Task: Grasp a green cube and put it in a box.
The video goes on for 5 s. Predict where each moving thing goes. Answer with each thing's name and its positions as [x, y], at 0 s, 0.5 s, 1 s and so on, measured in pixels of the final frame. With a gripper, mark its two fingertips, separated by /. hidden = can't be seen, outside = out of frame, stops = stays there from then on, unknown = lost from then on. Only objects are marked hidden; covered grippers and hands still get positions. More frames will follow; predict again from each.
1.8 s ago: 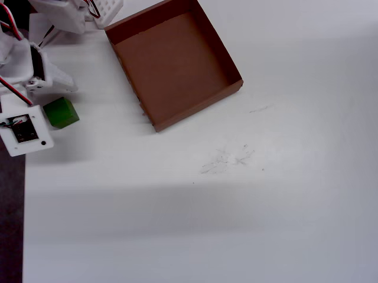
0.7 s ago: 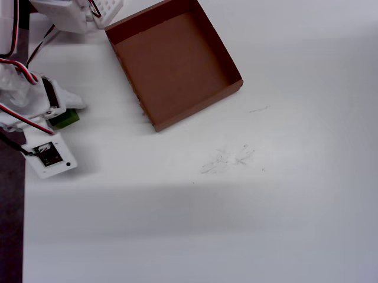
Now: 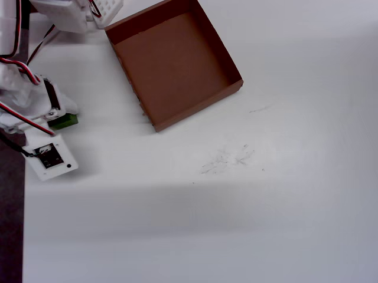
green cube: [62, 114] [63, 106] [64, 99] hidden [155, 62] [161, 68] [160, 70] [159, 71] [159, 71] hidden [159, 71]
white robot gripper: [77, 111]/[53, 125] [78, 102]/[55, 117] [86, 86]/[64, 102] [122, 49]/[102, 67] [166, 52]/[147, 73] [170, 59]/[152, 78] [170, 60]/[152, 79] [171, 59]/[152, 79] [175, 56]/[152, 79] [169, 63]/[142, 84] [136, 68]/[101, 79]

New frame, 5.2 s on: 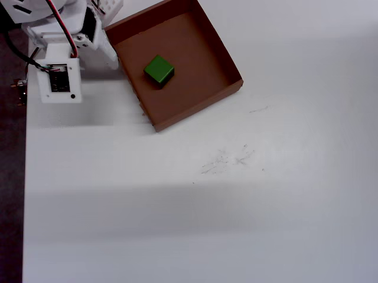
white robot gripper: [116, 68]/[79, 72] [108, 75]/[74, 76] [99, 83]/[70, 80] [95, 87]/[67, 82] stops

